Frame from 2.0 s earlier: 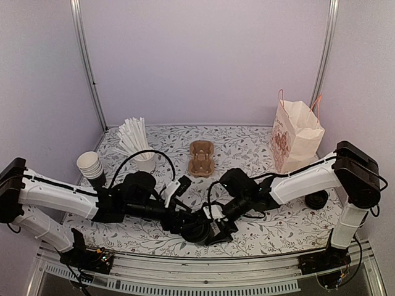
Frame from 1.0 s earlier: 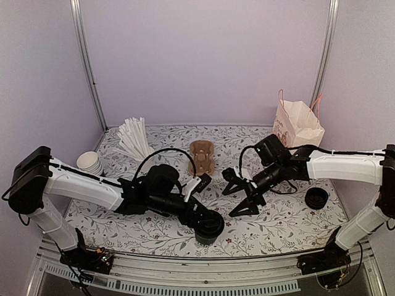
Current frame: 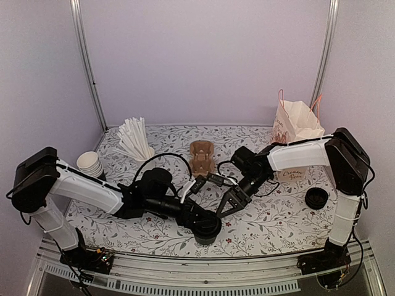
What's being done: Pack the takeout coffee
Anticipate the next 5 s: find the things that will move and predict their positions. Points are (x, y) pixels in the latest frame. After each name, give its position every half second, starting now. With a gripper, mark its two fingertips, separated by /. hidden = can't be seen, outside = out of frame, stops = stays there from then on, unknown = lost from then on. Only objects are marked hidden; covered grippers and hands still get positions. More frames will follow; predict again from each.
black lidded coffee cup: (206, 228) (203, 226) (199, 226) (197, 227) (197, 227) (197, 226) stops
robot's left gripper: (207, 216)/(213, 222) (201, 216)/(207, 219) (199, 213)/(204, 215) (195, 214)/(203, 218) (194, 207)/(202, 212) (182, 211)/(192, 215) (184, 223)/(195, 225) (190, 218)/(198, 222) (192, 208)/(200, 213) (188, 201)/(197, 207) (188, 206)/(199, 209)
robot's right gripper: (218, 216)/(217, 216) (214, 215)/(215, 216) (210, 215)/(211, 215) (208, 215)/(208, 213) (211, 213)/(210, 210) (217, 207)/(215, 200) (212, 221)/(205, 203) (211, 230)/(204, 211) (223, 235)/(216, 215) (228, 231)/(223, 214) (224, 217)/(224, 212)

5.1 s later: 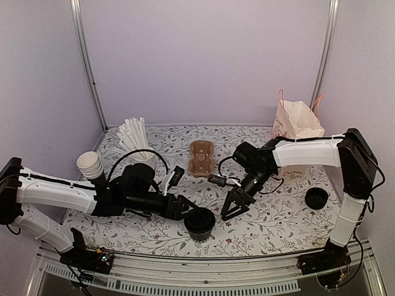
black lidded coffee cup: (200, 224) (201, 224) (201, 224) (201, 224) (201, 225) (203, 225) (206, 225) (203, 227) (204, 228) (208, 227) (208, 226)
robot's left gripper: (189, 209)/(199, 211) (191, 216)/(200, 217) (193, 217)/(201, 217) (195, 215)/(202, 216) (201, 203)/(210, 208) (189, 209)/(200, 214) (200, 210)/(212, 213) (203, 205)/(216, 210) (183, 212)/(196, 213) (185, 231)/(197, 230) (184, 213)/(196, 211)
robot's right gripper: (223, 219)/(223, 215) (216, 225)/(216, 223) (217, 224)/(218, 224) (216, 224)/(217, 226) (220, 218)/(220, 216) (216, 207)/(216, 203) (213, 209)/(213, 205) (222, 216)/(221, 212) (221, 214)/(221, 210) (215, 210)/(214, 206) (221, 215)/(220, 212)

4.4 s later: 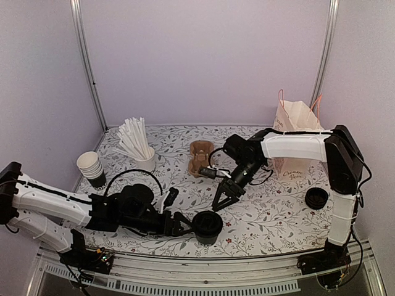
black lidded coffee cup: (207, 228) (208, 226) (209, 225) (210, 224) (212, 225) (214, 225) (218, 225) (220, 223) (220, 220) stops
robot's left gripper: (184, 231)/(196, 229) (184, 216)/(195, 214) (181, 215)/(192, 213) (188, 229)/(198, 226) (193, 230)/(202, 226) (196, 233)/(202, 230) (208, 238)/(214, 235) (202, 232)/(209, 230) (203, 225)/(207, 224) (204, 221)/(206, 221) (203, 216)/(204, 216)
robot's right gripper: (215, 209)/(215, 206) (220, 215)/(219, 212) (223, 215)/(222, 212) (224, 209)/(225, 207) (224, 211)/(224, 209) (223, 213)/(224, 213) (222, 211)/(223, 211) (225, 208)/(226, 206) (228, 207)/(229, 204) (229, 207)/(230, 205) (231, 207)/(232, 205)

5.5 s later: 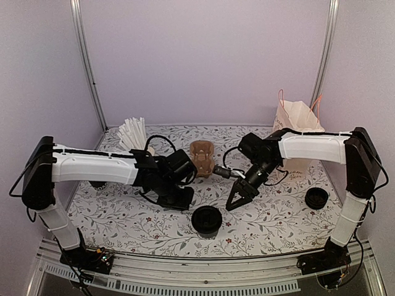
black lidded coffee cup: (207, 222) (212, 216) (210, 215) (211, 215) (211, 215) (211, 215) (211, 214) (210, 214) (179, 196) (141, 187) (130, 188)
robot's left gripper: (188, 208)/(188, 208) (185, 194)/(186, 194) (179, 175)/(193, 180) (168, 138)/(194, 150) (184, 151)/(205, 169) (203, 185)/(218, 205) (206, 195)/(221, 214) (207, 201)/(219, 217) (176, 185)/(190, 198) (126, 174)/(141, 179) (121, 178)/(137, 183)
robot's right gripper: (228, 209)/(228, 206) (229, 206)/(229, 203) (232, 192)/(229, 185) (248, 168)/(246, 144) (274, 164)/(274, 143) (281, 188)/(281, 167) (282, 187)/(281, 164) stops

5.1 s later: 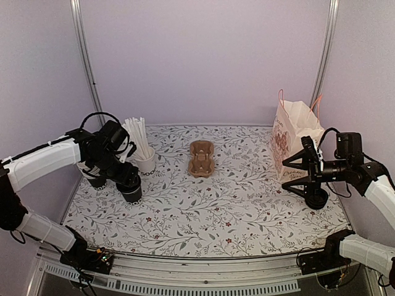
brown cardboard cup carrier: (201, 158) (201, 158) (201, 158) (201, 158) (201, 158) (201, 159) (202, 161) (204, 162) (206, 165) (209, 171) (212, 174)
robot's left gripper: (120, 178)/(137, 183) (119, 162)/(141, 168) (183, 166)/(184, 166) (200, 164)/(200, 164) (204, 168)/(204, 168) (211, 171)/(211, 171) (213, 172)/(213, 172) (204, 167)/(204, 167) (213, 177)/(213, 177) (222, 184)/(222, 184) (227, 180)/(227, 180)

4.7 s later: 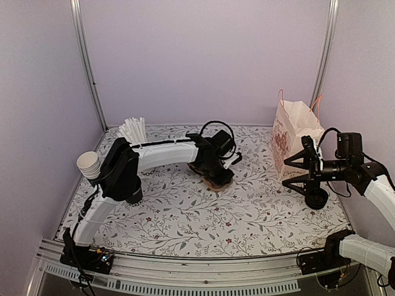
brown cardboard cup carrier: (210, 173) (212, 175) (209, 175) (204, 180) (194, 193) (189, 200) (189, 200) (189, 200) (189, 200) (189, 197) (189, 194)
robot's left gripper: (226, 184)/(226, 184) (218, 171)/(218, 171) (206, 161)/(206, 161) (191, 176)/(191, 176) (187, 212)/(187, 212) (180, 199)/(192, 206) (186, 187)/(202, 191) (183, 189)/(196, 192) (184, 193)/(196, 196) (186, 195)/(195, 197) (188, 189)/(197, 191)
robot's right gripper: (284, 183)/(285, 162) (284, 183)/(285, 163) (284, 182)/(286, 162) (284, 183)/(286, 162) (284, 183)/(286, 162) (284, 183)/(286, 163) (284, 183)/(285, 163) (283, 183)/(285, 163) (283, 183)/(285, 163) (283, 183)/(285, 163) (293, 170)/(294, 147)

